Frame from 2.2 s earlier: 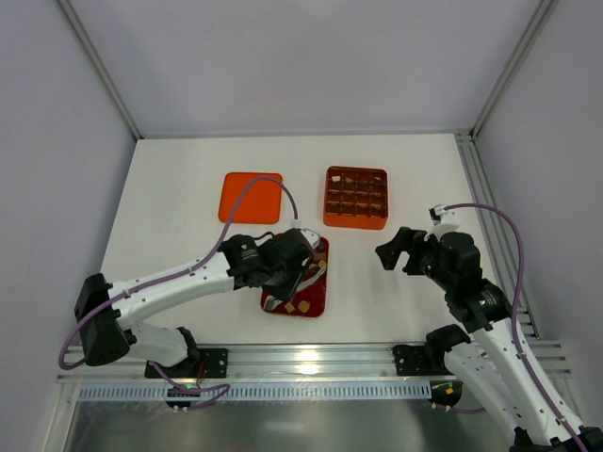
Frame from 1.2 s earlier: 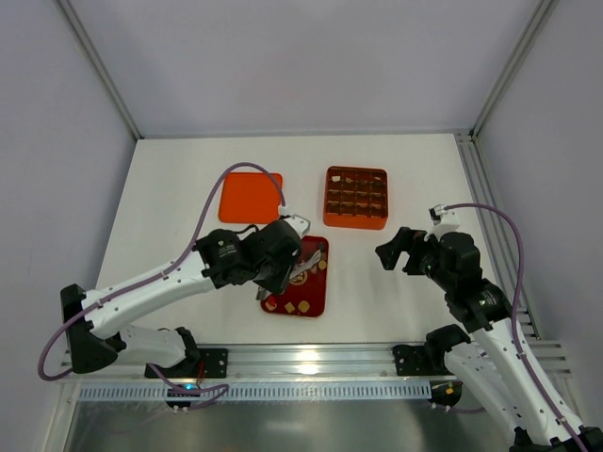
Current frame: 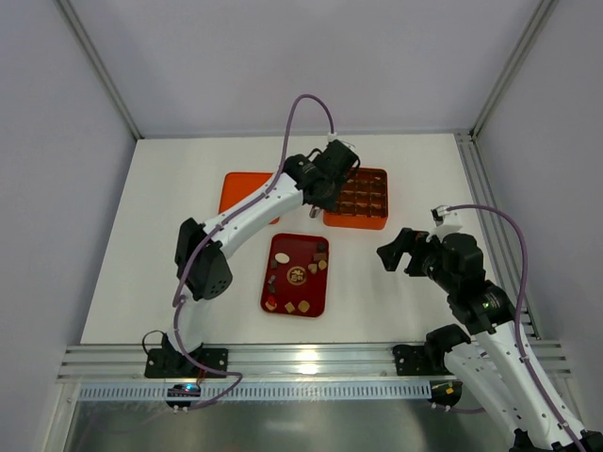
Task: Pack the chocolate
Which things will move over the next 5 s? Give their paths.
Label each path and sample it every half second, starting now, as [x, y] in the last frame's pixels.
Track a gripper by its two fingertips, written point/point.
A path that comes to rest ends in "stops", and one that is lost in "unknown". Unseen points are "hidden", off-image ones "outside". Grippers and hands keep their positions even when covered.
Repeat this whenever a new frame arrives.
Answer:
metal tongs: [331, 195] [331, 196] [330, 196] [312, 199] [296, 249] [294, 268] [292, 275] [291, 276] [292, 277] [289, 276] [285, 274]
robot's left gripper: [320, 201]/[327, 204] [320, 203]/[327, 205] [318, 202]/[328, 206] [303, 203]/[314, 207] [284, 252]/[295, 257] [285, 274]/[295, 279] [283, 278]/[292, 283] [282, 279]/[292, 285] [282, 280]/[291, 286] [281, 281]/[288, 285] [276, 277]/[283, 282]

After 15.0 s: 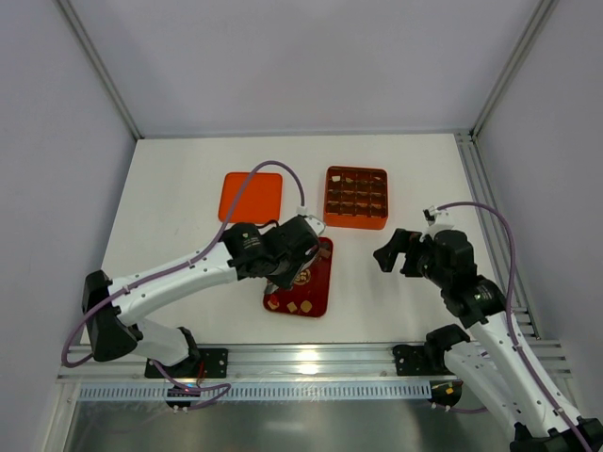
metal tongs: [293, 268] [298, 249] [312, 198] [328, 191] [333, 192] [333, 193] [328, 197] [312, 210] [296, 222] [284, 235] [277, 250]
robot's left gripper: [285, 276]/[291, 280] [290, 256]/[297, 259] [302, 209]/[309, 211] [324, 197]/[330, 199] [328, 197]/[334, 200] [328, 198]/[334, 201] [326, 198]/[336, 202] [323, 195]/[333, 199] [295, 209]/[305, 212] [271, 248]/[281, 252] [266, 265]/[276, 268]
robot's right gripper: [375, 253]/[404, 254] [377, 249]/[406, 251] [372, 252]/[401, 255] [368, 244]/[397, 247] [376, 238]/[406, 242] [376, 238]/[406, 241] [376, 238]/[406, 241] [376, 238]/[407, 241] [375, 239]/[404, 242] stops

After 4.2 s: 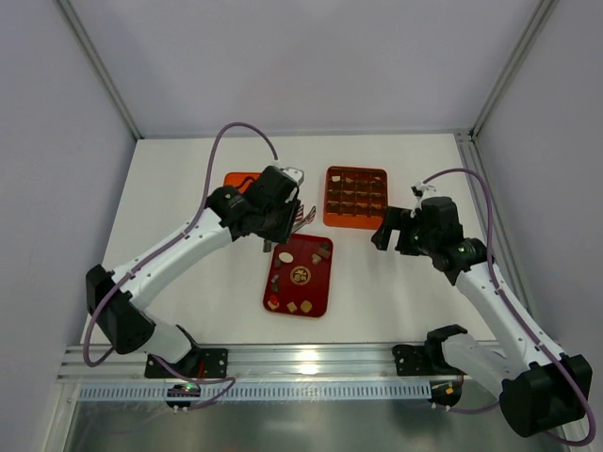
metal tongs: [288, 228] [281, 243] [274, 257] [271, 264] [272, 265] [275, 266] [275, 265] [274, 265] stops
robot's left gripper: [279, 234]/[289, 237] [268, 260]/[278, 264] [262, 267]/[272, 271] [262, 269]/[272, 273] [262, 271]/[272, 275] [264, 273]/[273, 277] [262, 271]/[273, 276] [262, 271]/[272, 276] [261, 272]/[271, 277] stops

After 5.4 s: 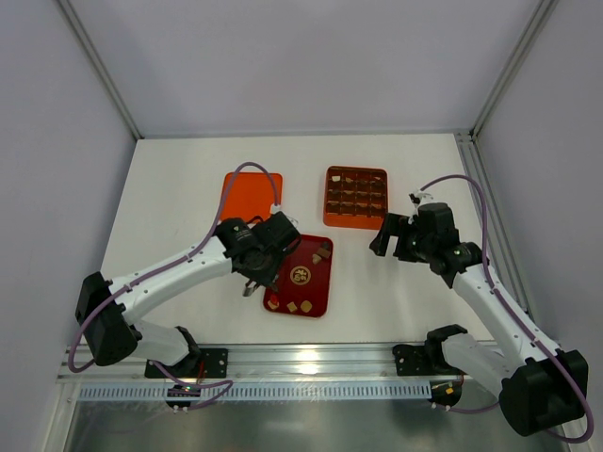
metal tongs: [270, 267] [270, 269] [271, 268] [273, 264] [275, 257] [280, 242] [308, 206] [337, 189] [346, 192] stops
robot's left gripper: [257, 276]/[267, 281] [258, 278]/[266, 282] [259, 276]/[266, 279] [261, 272]/[267, 275] [264, 267]/[270, 270] [271, 251]/[277, 254] [303, 212]/[310, 215] [333, 193]/[339, 195] [340, 196]/[346, 198] stops
robot's right gripper: [372, 245]/[401, 249] [372, 247]/[401, 251] [373, 247]/[401, 251] [373, 247]/[402, 251] [374, 247]/[404, 251] [377, 242]/[407, 246] [380, 236]/[410, 240] [385, 232]/[415, 238] stops

